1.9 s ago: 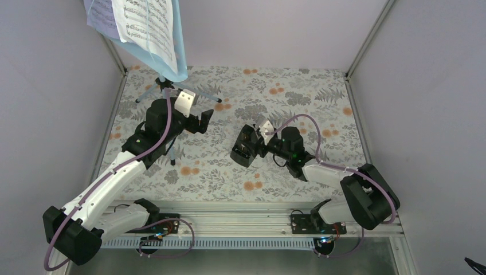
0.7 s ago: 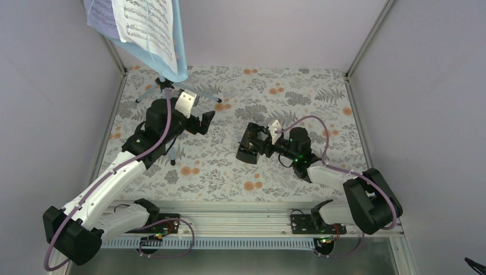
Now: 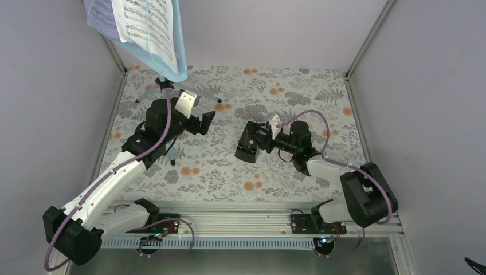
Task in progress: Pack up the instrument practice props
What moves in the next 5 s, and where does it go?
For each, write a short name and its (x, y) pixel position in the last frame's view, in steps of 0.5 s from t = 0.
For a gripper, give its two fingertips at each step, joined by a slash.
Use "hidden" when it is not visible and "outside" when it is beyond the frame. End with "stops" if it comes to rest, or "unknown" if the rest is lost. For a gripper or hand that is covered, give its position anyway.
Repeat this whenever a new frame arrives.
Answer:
black metronome: (248, 143) (248, 142) (250, 141) (252, 141) (252, 141) (251, 141) (248, 142) (242, 153) (243, 159) (244, 163) (243, 163)
robot's left gripper: (191, 100)/(214, 112) (199, 103)/(220, 117) (205, 105)/(224, 121) (224, 110)/(242, 126) (241, 113)/(260, 124) (246, 116)/(266, 125) (247, 120)/(259, 126) (242, 133)/(253, 141) (241, 139)/(258, 154) (235, 128)/(255, 142) (243, 134)/(254, 145)
robot's right gripper: (249, 134)/(255, 125) (247, 133)/(254, 123) (246, 131)/(253, 121) (249, 138)/(261, 122) (273, 130)/(292, 125) (285, 130)/(306, 131) (280, 135)/(300, 136) (272, 140)/(291, 140) (264, 147)/(278, 139) (256, 161)/(267, 142) (245, 164)/(258, 144)

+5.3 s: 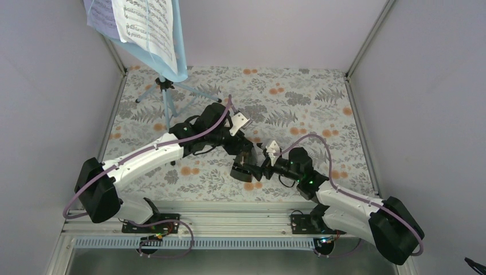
robot's left gripper: (244, 135)/(252, 144) (245, 136)/(251, 143) (246, 136)/(251, 143) (246, 136)/(252, 143) (247, 136)/(252, 142) (247, 136)/(252, 142) (234, 127)/(248, 140) (221, 132)/(239, 150) (228, 149)/(246, 165) (233, 148)/(252, 163) (235, 149)/(248, 159)
robot's right gripper: (243, 164)/(257, 145) (242, 160)/(256, 142) (246, 157)/(258, 143) (246, 157)/(258, 144) (246, 156)/(257, 144) (244, 154)/(257, 142) (245, 153)/(262, 137) (264, 140)/(285, 128) (270, 137)/(291, 131) stops

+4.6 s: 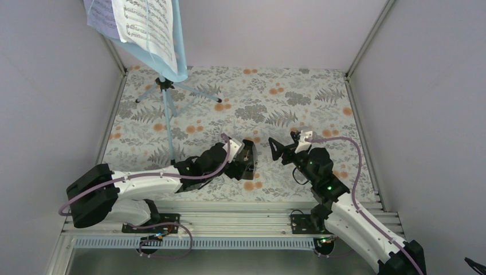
clear plastic metronome cover: (225, 127) (225, 127) (225, 127) (225, 127) (225, 127) (225, 127) (225, 127) (225, 127) (219, 124) (203, 117) (212, 121)
robot's left gripper: (233, 147)/(251, 162) (236, 149)/(248, 158) (228, 145)/(246, 159) (226, 159)/(241, 170) (234, 166)/(246, 177) (216, 149)/(234, 157) (207, 128)/(220, 130) (212, 134)/(221, 136) (217, 135)/(220, 135) (203, 128)/(204, 128) (205, 131)/(205, 131)
robot's right gripper: (270, 138)/(291, 133) (270, 139)/(291, 133) (270, 140)/(291, 135) (268, 154)/(281, 153) (257, 157)/(265, 156) (257, 139)/(273, 138) (271, 134)/(291, 132) (273, 141)/(294, 139) (275, 141)/(295, 140) (276, 143)/(297, 142) (269, 136)/(285, 130)

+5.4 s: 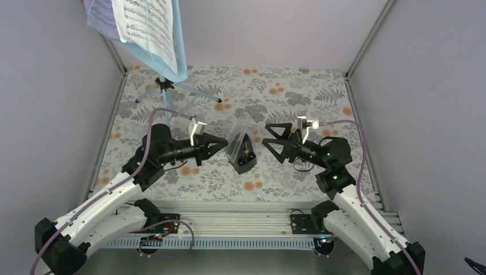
clear plastic metronome cover: (237, 137) (248, 150) (248, 150) (249, 150) (250, 150) (251, 152) (251, 154) (248, 157) (246, 157) (247, 154) (247, 152)
robot's left gripper: (227, 142)/(227, 142) (239, 151)/(239, 152) (242, 151)/(242, 151) (242, 147)/(242, 152) (219, 119)/(232, 128) (234, 129)/(243, 133) (238, 133)/(244, 136) stops
robot's right gripper: (263, 141)/(266, 127) (266, 147)/(257, 125) (257, 146)/(249, 129) (253, 141)/(249, 129) (256, 145)/(261, 135) (252, 152)/(260, 146) (253, 149)/(262, 142) (248, 150)/(258, 143) (243, 153)/(252, 145) stops

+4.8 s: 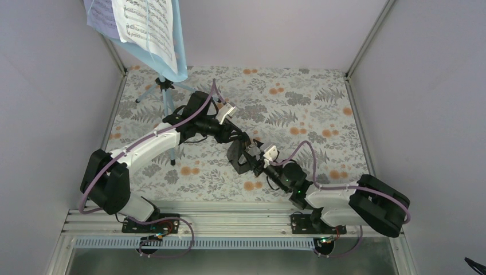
robot's left gripper: (241, 132)/(244, 136) (241, 133)/(244, 136) (241, 133)/(244, 136) (241, 132)/(243, 135) (241, 132)/(243, 135) (232, 128)/(241, 136) (233, 116)/(249, 133) (237, 130)/(251, 146) (240, 133)/(247, 142) (235, 130)/(245, 138) (230, 131)/(251, 139)
robot's right gripper: (242, 149)/(253, 141) (241, 149)/(251, 141) (241, 148)/(251, 140) (237, 147)/(248, 139) (234, 154)/(249, 141) (242, 151)/(263, 137) (273, 140)/(296, 135) (276, 142)/(299, 140) (277, 141)/(300, 140) (277, 143)/(299, 141) (260, 153)/(278, 148)

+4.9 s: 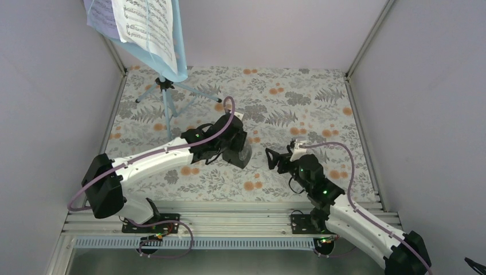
robot's left gripper: (231, 130)/(246, 136) (220, 119)/(244, 128) (220, 116)/(239, 130) (235, 116)/(249, 133) (241, 127)/(247, 138) (240, 127)/(247, 137) (242, 128)/(247, 137) (241, 126)/(247, 135) (241, 125)/(247, 134) (242, 125)/(249, 136) (220, 110)/(237, 129)
robot's right gripper: (266, 149)/(287, 146) (244, 170)/(262, 162) (246, 161)/(265, 157) (249, 156)/(267, 149) (245, 160)/(262, 151) (241, 165)/(258, 154) (239, 167)/(256, 155) (237, 164)/(254, 151) (242, 160)/(252, 154) (242, 162)/(257, 152) (261, 142)/(278, 138)

